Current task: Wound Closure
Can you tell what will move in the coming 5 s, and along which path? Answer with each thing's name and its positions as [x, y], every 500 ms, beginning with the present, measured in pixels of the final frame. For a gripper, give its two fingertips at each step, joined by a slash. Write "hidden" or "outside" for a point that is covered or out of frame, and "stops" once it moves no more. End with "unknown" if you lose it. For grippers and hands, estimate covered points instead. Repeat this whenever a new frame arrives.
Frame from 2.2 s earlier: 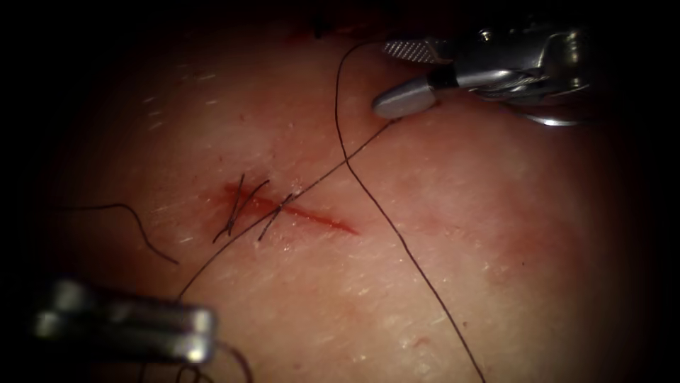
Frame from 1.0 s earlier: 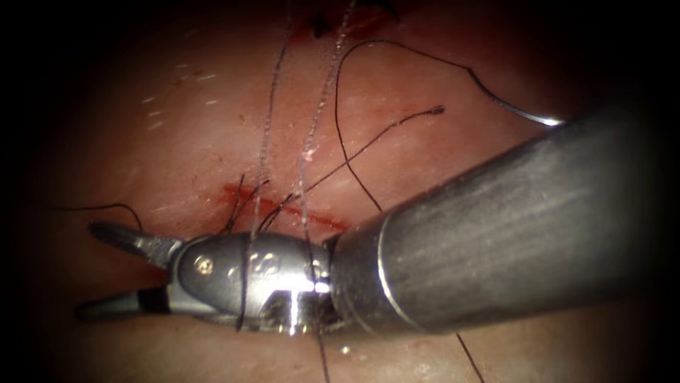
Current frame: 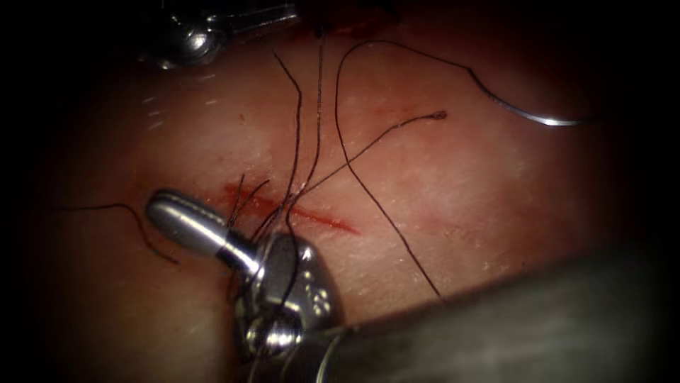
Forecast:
black suture thread: [335, 186] [339, 195] [340, 205] [340, 216] [340, 227] [346, 225] [353, 220] [361, 213] [371, 207] [381, 205] [376, 200]
left gripper: [295, 9]/[297, 18] [248, 61]/[251, 72] [227, 154]/[229, 163] [213, 257]/[213, 263] [198, 360]/[198, 363] [187, 333]/[187, 344] [176, 273]/[178, 294] [210, 230]/[211, 252] [246, 216]/[246, 234] [233, 219]/[233, 237] [221, 215]/[221, 233]
right gripper: [153, 198]/[148, 210] [253, 123]/[259, 123] [267, 138]/[282, 121] [259, 177]/[284, 142] [251, 216]/[285, 162] [270, 218]/[313, 170] [296, 211]/[347, 175] [329, 191]/[378, 177] [350, 169]/[391, 174] [348, 164]/[374, 167] [327, 181]/[332, 179]

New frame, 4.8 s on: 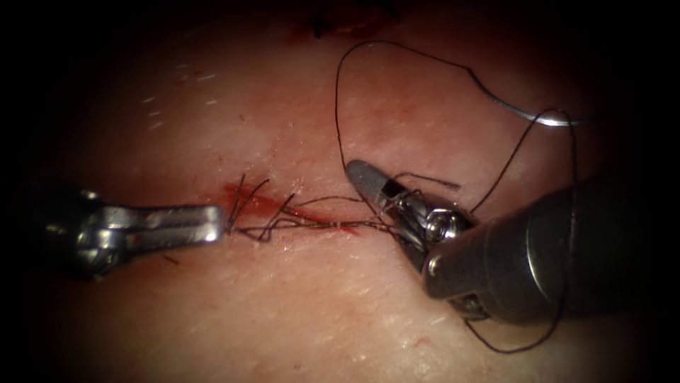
black suture thread: [388, 202] [359, 197] [330, 192] [324, 191] [324, 191] [322, 191] [319, 191] [314, 193] [311, 194] stops
right gripper: [348, 165]/[354, 163] [295, 206]/[300, 202] [241, 246]/[247, 242] [223, 277]/[229, 272] [214, 305]/[219, 301] [208, 319]/[213, 315] [203, 324]/[208, 319] [193, 331]/[198, 326] [187, 337]/[192, 333] [181, 344]/[186, 339] [174, 351]/[180, 346]

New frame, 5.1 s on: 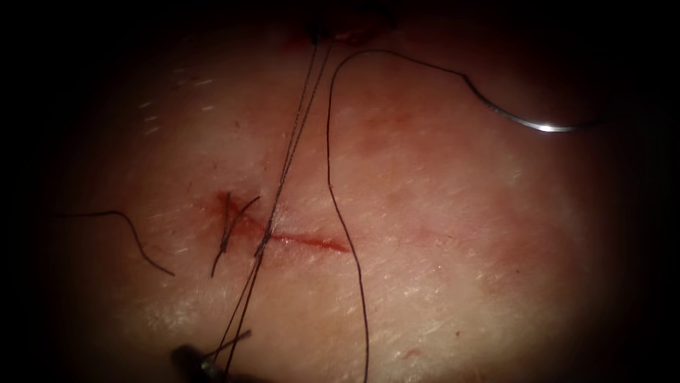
black suture thread: [306, 196] [309, 205] [315, 212] [317, 213] [316, 212] [314, 210] [315, 205] [316, 201] [315, 200] [311, 199] [317, 205]
right gripper: [173, 352]/[178, 348] [267, 355]/[270, 352] [423, 331]/[427, 326] [398, 263]/[423, 223] [319, 206]/[365, 135] [240, 224]/[281, 165] [242, 214]/[285, 157] [245, 204]/[288, 150] [222, 197]/[263, 143] [204, 186]/[238, 141] [225, 162]/[238, 144]

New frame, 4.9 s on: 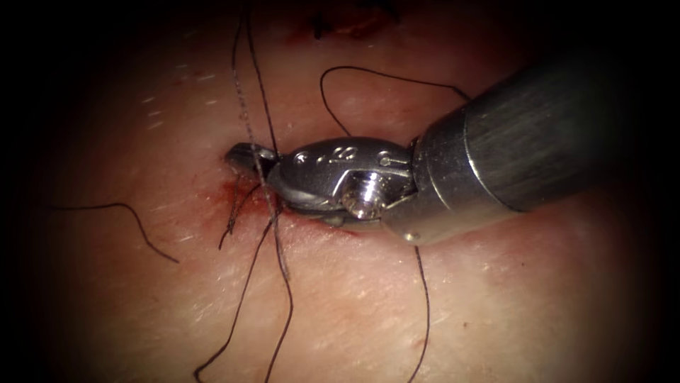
black suture thread: [313, 202] [329, 218] [351, 240] [354, 245] stops
left gripper: outside outside outside outside outside [163, 74]/[192, 139] [188, 173]/[210, 283] [222, 293]/[219, 382] [222, 313]/[210, 371] [211, 307]/[205, 343] [200, 302]/[200, 314]
right gripper: [225, 157]/[232, 149] [223, 182]/[265, 126] [306, 200]/[345, 142] [331, 214]/[370, 156] [335, 216]/[373, 156] [337, 214]/[375, 155] [336, 219]/[374, 160] [336, 225]/[374, 166] stops

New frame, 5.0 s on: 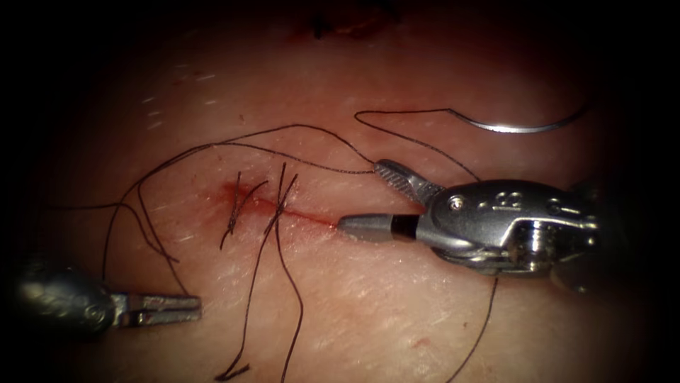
black suture thread: [356, 245] [355, 244] [354, 243] [350, 236] [345, 218] [342, 215] [345, 215] [341, 215] [355, 223] [367, 229] [367, 229]
left gripper: [200, 302]/[200, 314] [208, 321]/[208, 333] [216, 339]/[216, 352] [206, 293]/[206, 307] [202, 182]/[203, 198] [217, 155]/[220, 171] [237, 155]/[240, 171] [232, 159]/[235, 175] [163, 133]/[167, 147] [122, 125]/[128, 158] [142, 154]/[156, 238]
right gripper: [339, 224]/[377, 164] [338, 225]/[376, 165] [337, 226]/[375, 166] [313, 231]/[349, 167] [260, 247]/[290, 173] [222, 239]/[255, 170] [184, 220]/[221, 158] [191, 191]/[204, 171] [262, 206]/[284, 159] [314, 236]/[346, 160] [319, 270]/[344, 193]

